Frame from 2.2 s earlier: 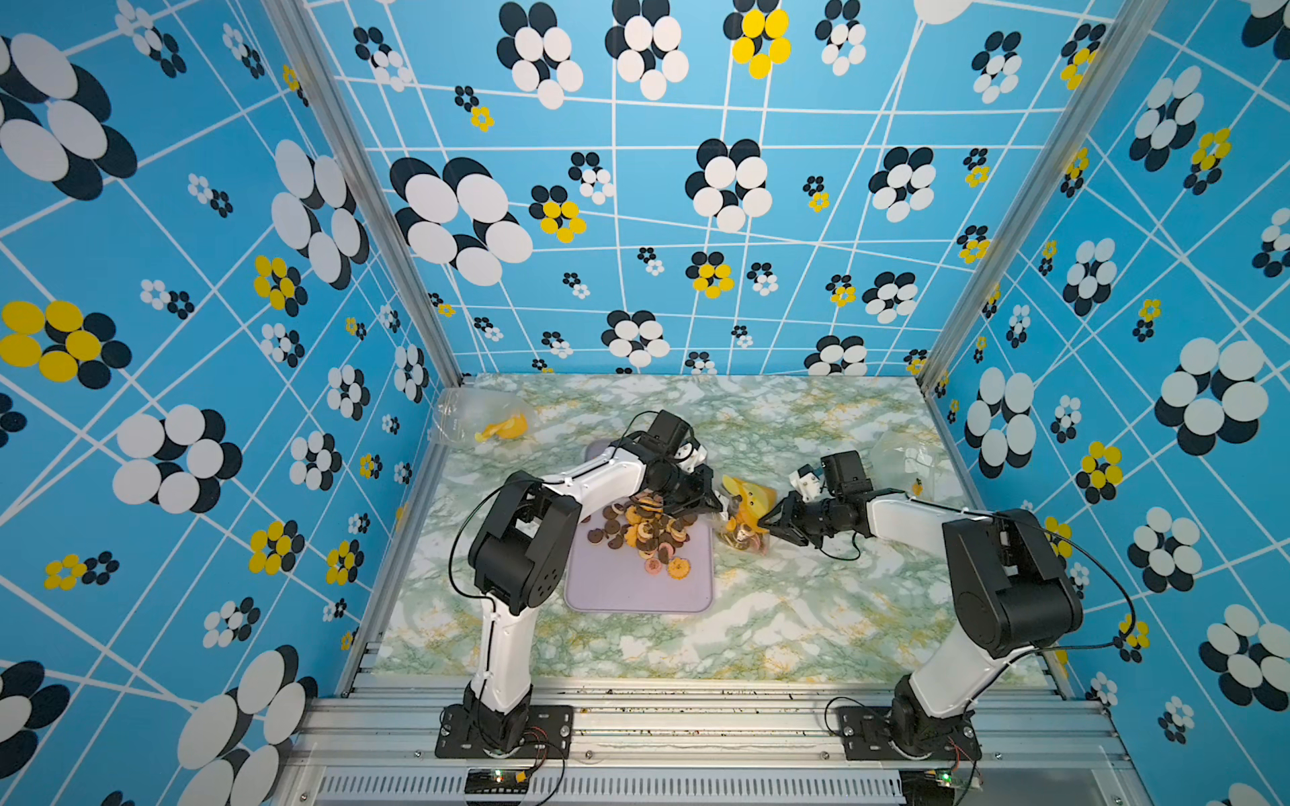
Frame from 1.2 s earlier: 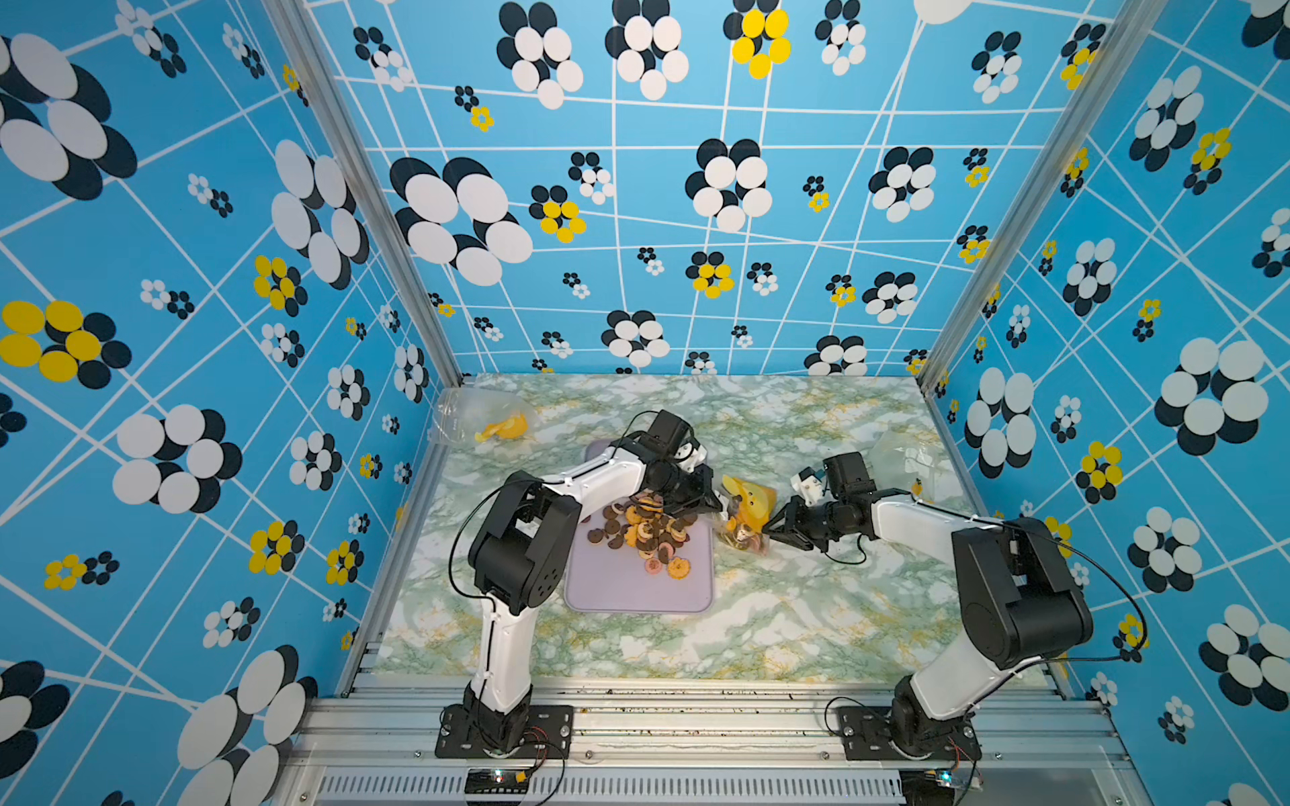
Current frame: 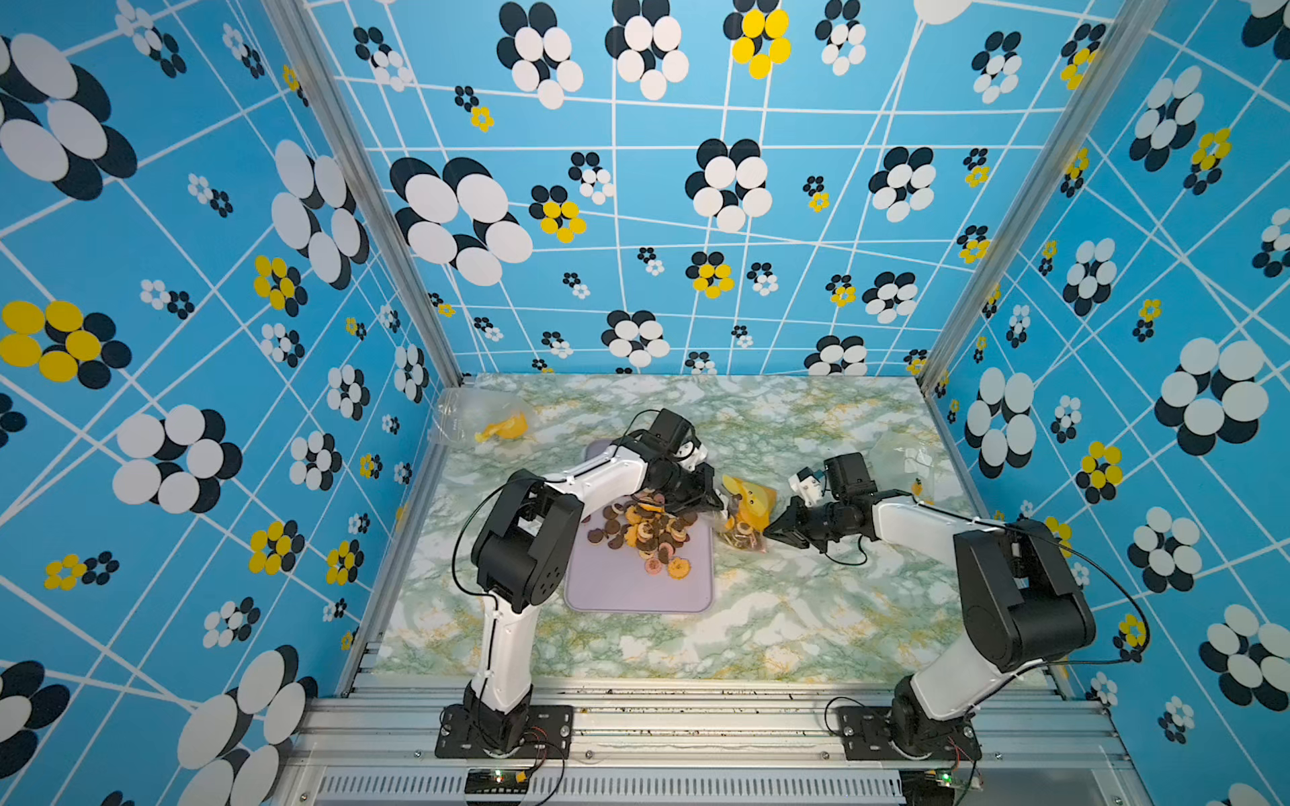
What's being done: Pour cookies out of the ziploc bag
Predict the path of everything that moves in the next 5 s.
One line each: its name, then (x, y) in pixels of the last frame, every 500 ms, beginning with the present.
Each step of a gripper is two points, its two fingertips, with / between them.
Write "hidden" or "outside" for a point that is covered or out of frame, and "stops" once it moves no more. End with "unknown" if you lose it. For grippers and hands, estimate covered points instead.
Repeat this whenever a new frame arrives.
robot's left gripper: (723, 507)/(723, 507) (723, 505)/(723, 505) (708, 499)/(708, 499) (693, 511)/(706, 504) (690, 514)/(704, 507) (692, 514)/(699, 510) (696, 507)/(698, 507) (697, 506)/(697, 506) (697, 507)/(697, 506) (694, 503)/(694, 503) (678, 503)/(679, 503)
robot's right gripper: (765, 533)/(765, 534) (761, 516)/(762, 516) (751, 482)/(752, 483) (763, 522)/(774, 528) (761, 545)/(777, 553) (755, 544)/(769, 552) (754, 539)/(767, 545) (756, 535)/(762, 538) (758, 535)/(759, 535) (751, 515)/(751, 515) (742, 496)/(743, 496)

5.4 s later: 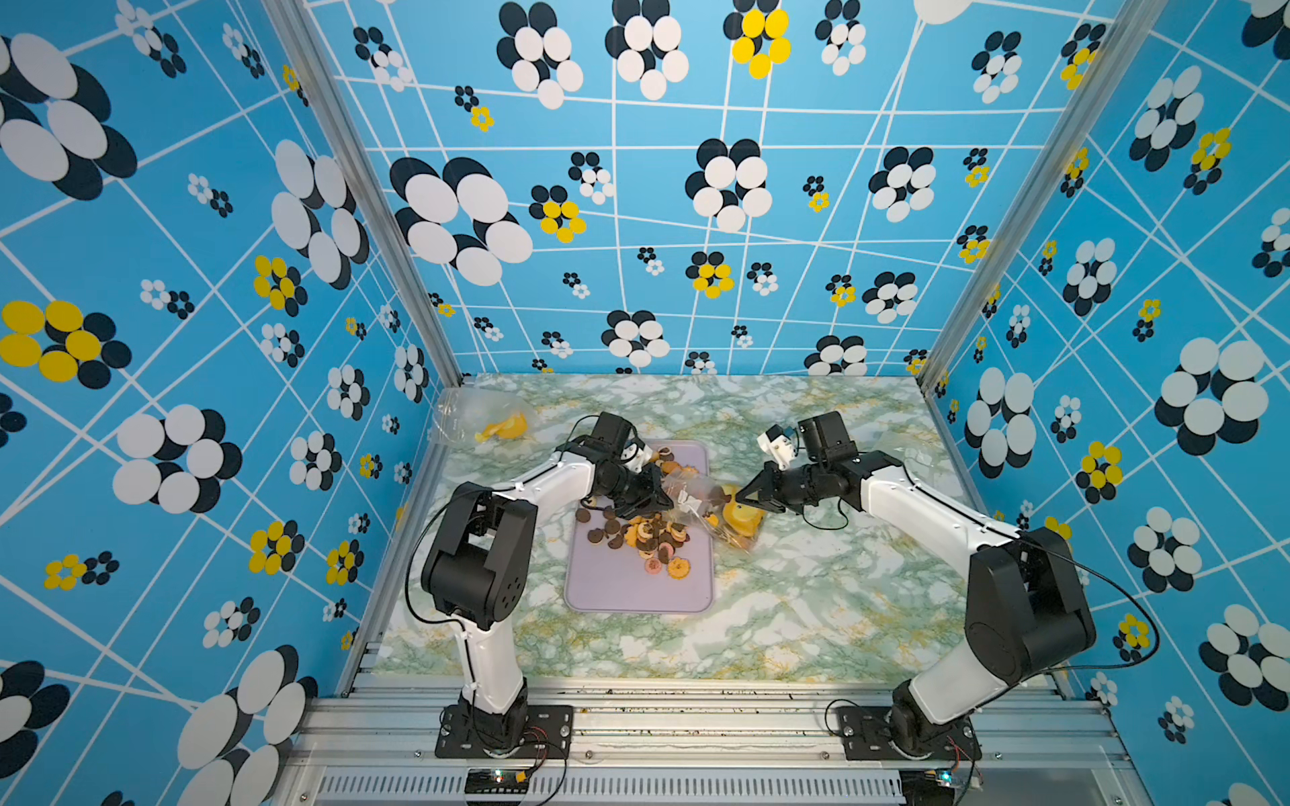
clear ziploc bag with yellow print: (718, 510) (720, 510) (720, 510) (720, 510) (718, 508) (708, 504) (699, 499) (693, 493) (685, 490) (674, 490) (659, 492)
robot's left gripper: (672, 506)/(672, 505) (677, 506)/(678, 506) (679, 506)/(680, 506) (679, 506)/(680, 506) (680, 503)/(680, 503) (674, 500)/(674, 500) (669, 497)/(669, 497) (662, 492)/(663, 492) (650, 494)/(650, 494) (637, 495)/(637, 495) (623, 496)/(623, 496)
robot's right gripper: (737, 499)/(737, 499) (751, 538)/(772, 543) (746, 556)/(765, 559) (746, 560)/(753, 561) (745, 548)/(746, 548) (736, 512)/(736, 513) (733, 495)/(733, 496) (727, 476)/(727, 476) (708, 469)/(708, 469) (682, 463)/(682, 463) (661, 462)/(661, 462)

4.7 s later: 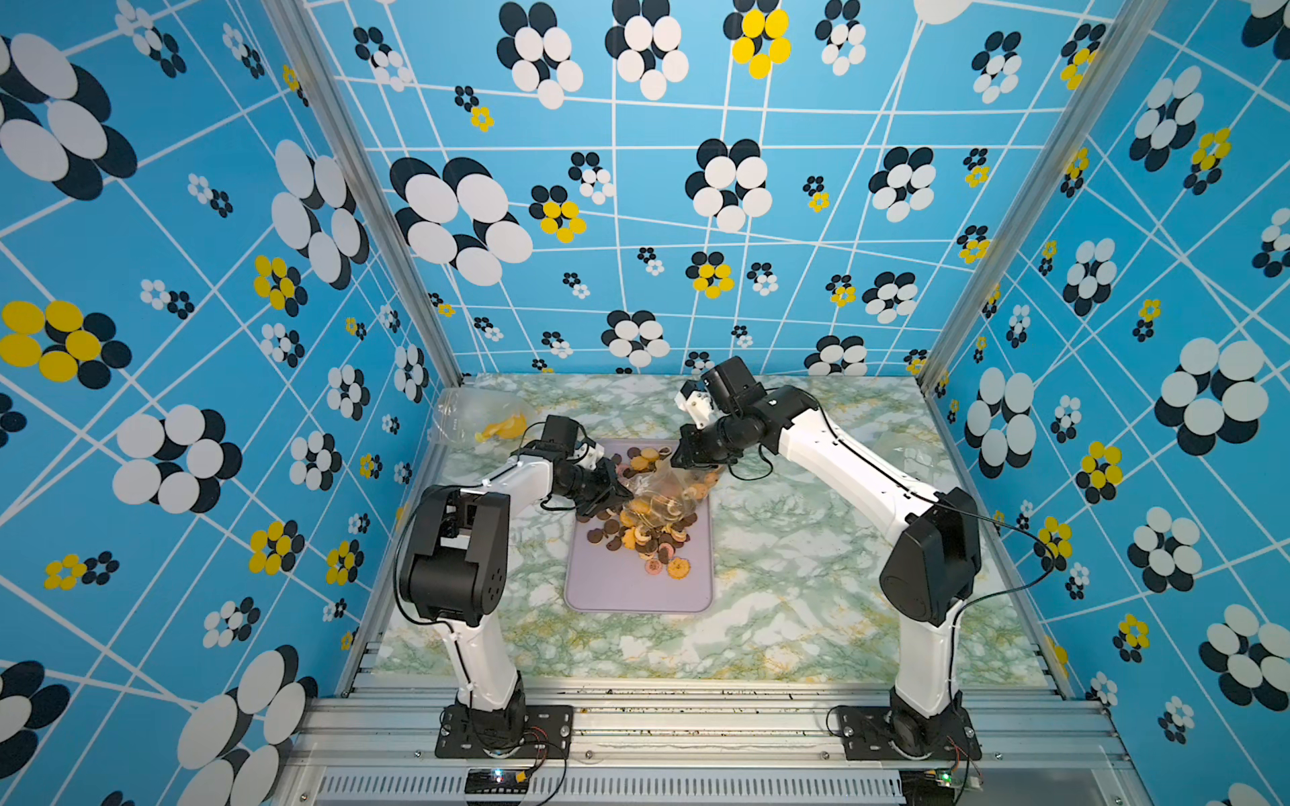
robot's right gripper: (672, 463)/(673, 463) (653, 461)/(653, 461) (643, 458)/(643, 458) (636, 467)/(636, 467) (640, 468)/(640, 468) (642, 462)/(643, 462) (644, 463)/(644, 463) (638, 465)/(639, 465) (635, 460)/(636, 460) (642, 456)/(643, 456) (649, 447)/(650, 446)

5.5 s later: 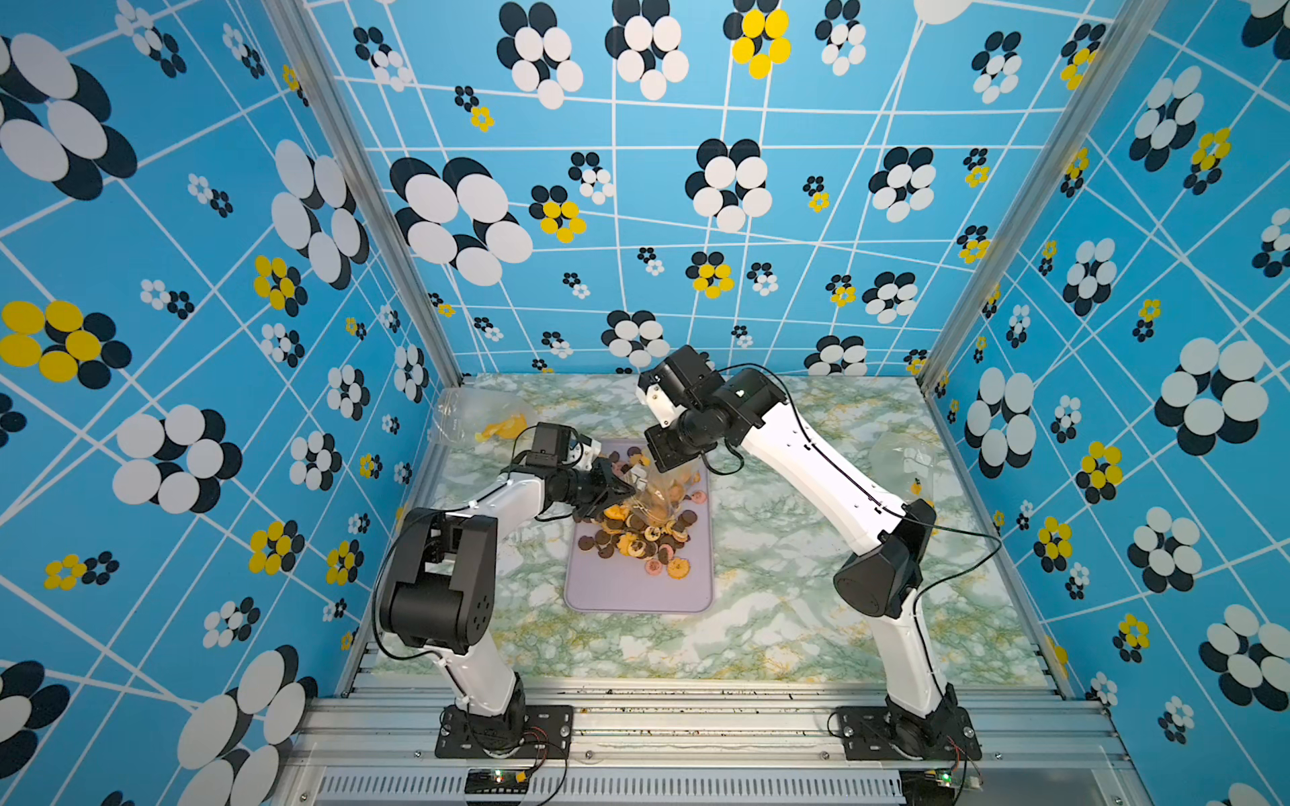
clear ziploc bag with yellow print: (659, 490) (659, 491) (659, 493) (658, 494) (657, 496) (655, 497) (660, 498) (661, 502) (653, 514) stops
robot's left gripper: (634, 492)/(634, 491) (624, 505)/(625, 505) (623, 510)/(623, 510) (635, 499)/(635, 499) (628, 509)/(628, 509) (622, 512)/(622, 512) (637, 504)/(638, 504) (638, 499)/(639, 498) (625, 519)/(626, 519) (638, 513)/(638, 513) (641, 512)/(641, 511)
robot's right gripper: (656, 456)/(657, 455) (650, 470)/(651, 470) (650, 469)/(651, 469) (659, 458)/(660, 457) (655, 471)/(655, 470) (650, 472)/(650, 471) (658, 466)/(659, 466) (663, 471)/(664, 470) (640, 500)/(640, 499) stops

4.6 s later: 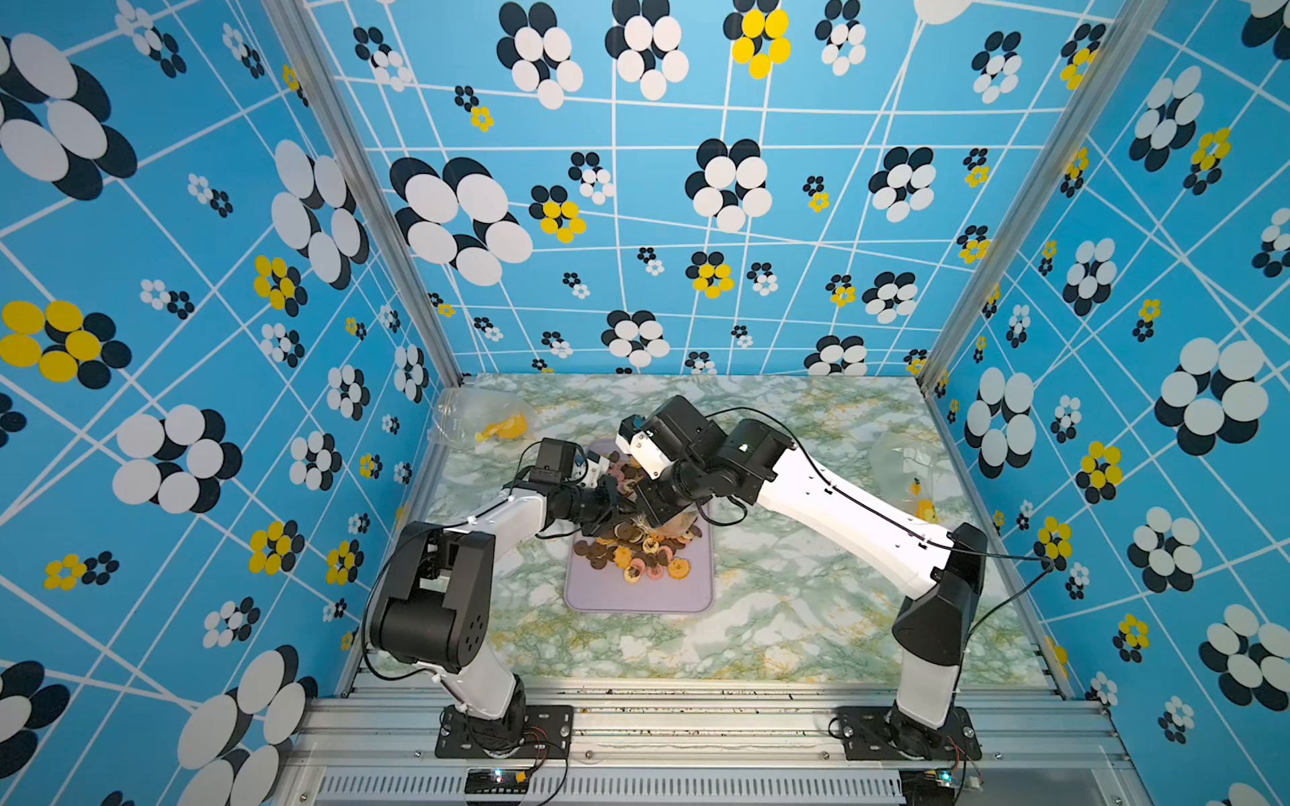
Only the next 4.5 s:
clear ziploc bag with yellow print: (659, 516) (657, 516) (652, 516) (658, 513) (673, 494) (713, 447) (757, 424) (770, 451) (777, 470) (778, 472)
robot's left gripper: (640, 511)/(641, 511) (640, 513)/(641, 513) (628, 519)/(628, 519) (644, 508)/(644, 507) (643, 508)/(643, 508) (629, 506)/(654, 481) (608, 502)/(634, 474) (587, 503)/(621, 479) (548, 489)/(589, 471) (520, 497)/(565, 493)
robot's right gripper: (638, 505)/(639, 504) (642, 507)/(642, 507) (639, 507)/(640, 507) (641, 497)/(642, 497) (646, 496)/(647, 495) (713, 407)/(713, 407) (777, 370)/(777, 370) (783, 471)/(795, 481) (831, 471)/(875, 490) (855, 488)/(908, 499)

